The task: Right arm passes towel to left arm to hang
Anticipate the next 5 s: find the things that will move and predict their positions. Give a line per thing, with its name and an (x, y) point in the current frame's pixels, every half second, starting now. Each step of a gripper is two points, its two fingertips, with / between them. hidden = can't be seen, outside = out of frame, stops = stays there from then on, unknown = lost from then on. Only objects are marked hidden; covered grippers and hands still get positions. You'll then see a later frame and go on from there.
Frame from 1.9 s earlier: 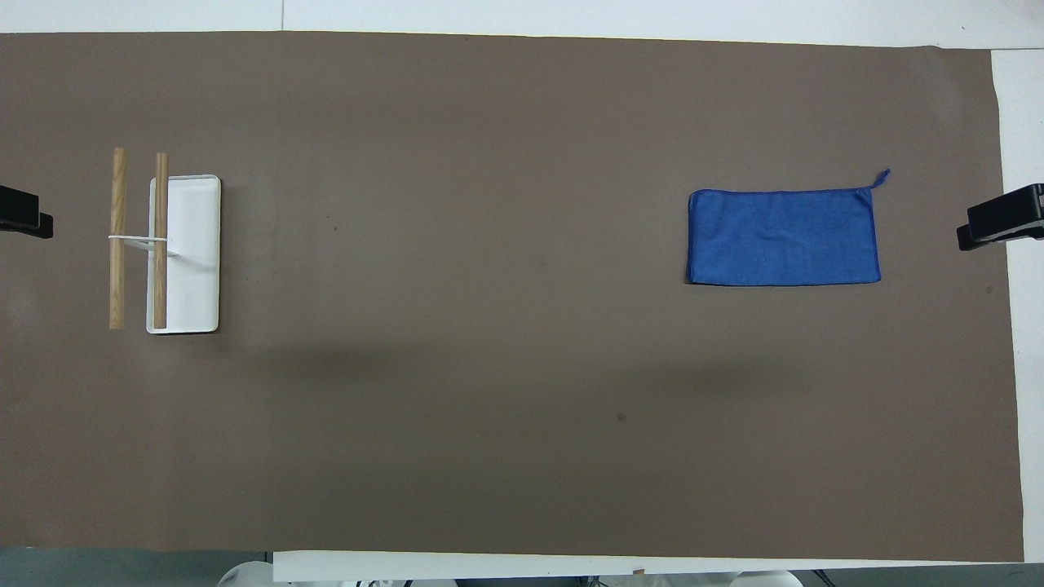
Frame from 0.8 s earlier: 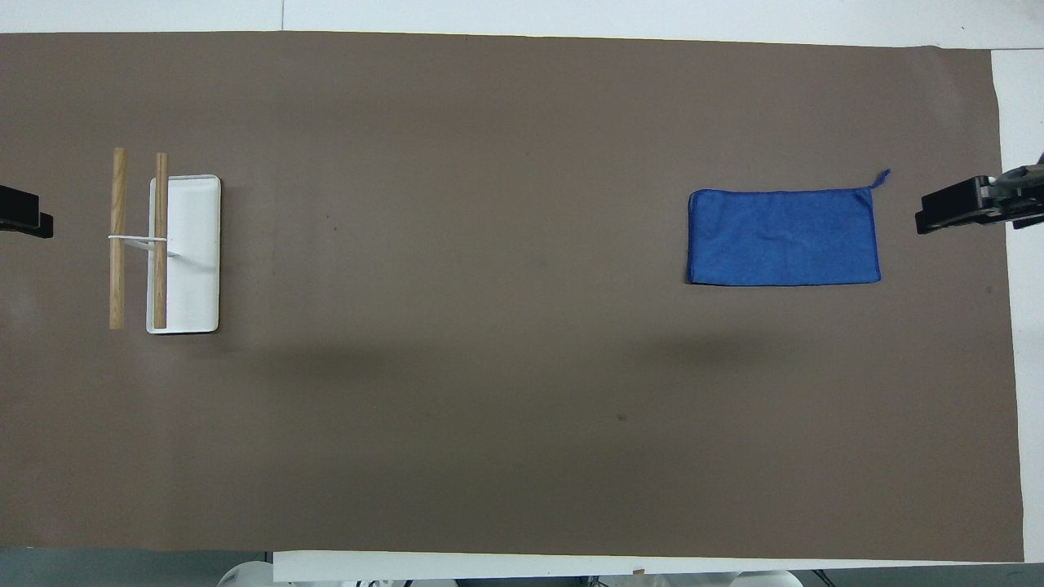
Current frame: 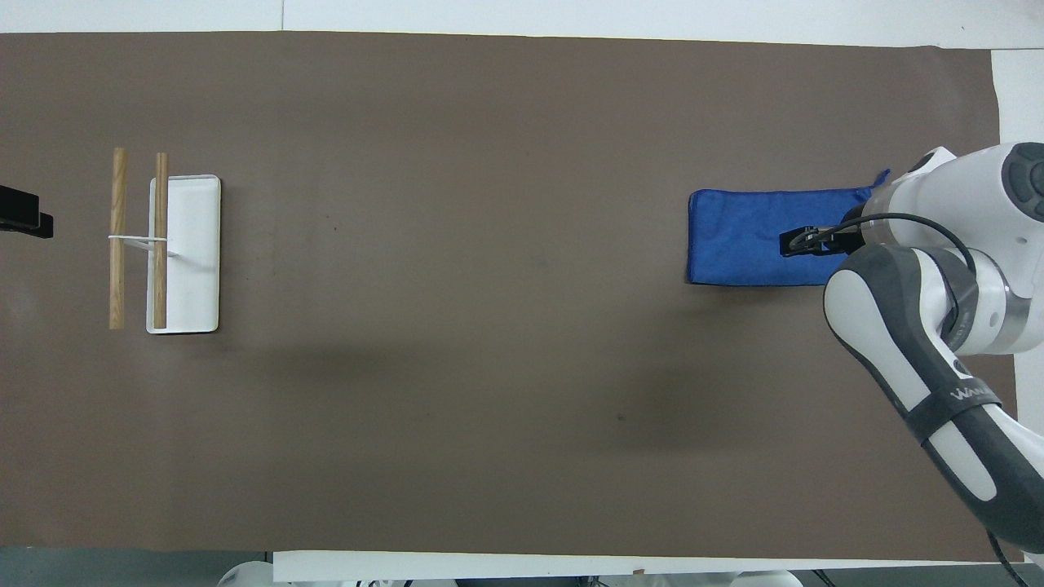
blue towel: (783, 236) (783, 236) (783, 236) (783, 237) (785, 238) (781, 242) (754, 229) (620, 227) (492, 224) (422, 226) (396, 231)
robot's left gripper: (41, 227)/outside (41, 227)/outside (41, 227)/outside (41, 227)/outside (35, 229)/outside (23, 244)/outside (71, 230)/outside (122, 190)/(48, 243) (196, 158)/(150, 231) (279, 155)/(254, 221) (312, 158)/(295, 205)
robot's right gripper: (846, 249)/(785, 250) (815, 259)/(760, 259) (814, 264)/(762, 267) (810, 269)/(762, 272) (797, 271)/(772, 273) (790, 270)/(787, 270) (796, 243)/(792, 243) (633, 226)/(630, 223) (495, 203)/(493, 198) (427, 199)/(426, 194) (415, 202)/(414, 197)

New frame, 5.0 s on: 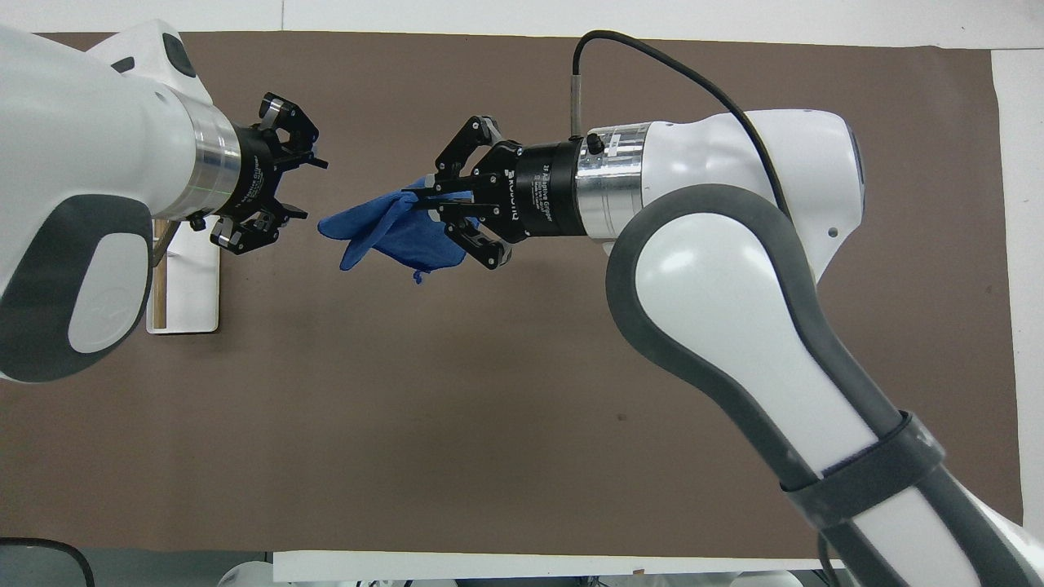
blue towel: (395, 232) (398, 235) (395, 233) (398, 235) (393, 238) (360, 241) (221, 209) (143, 218) (115, 219) (147, 220) (152, 220)
robot's left gripper: (315, 159)/(297, 206) (338, 200)/(318, 241) (336, 207)/(315, 247) (333, 219)/(323, 238) (328, 227)/(327, 229) (270, 189)/(269, 190) (121, 164)/(120, 166) outside outside outside (17, 237)/outside
robot's right gripper: (411, 204)/(410, 198) (404, 206)/(403, 201) (404, 206)/(404, 200) (405, 207)/(404, 201) (400, 211)/(399, 205) (421, 243)/(404, 186) (583, 247)/(527, 201) (845, 236)/(768, 223) outside/(947, 249) outside/(980, 262) (1035, 250)/(938, 258)

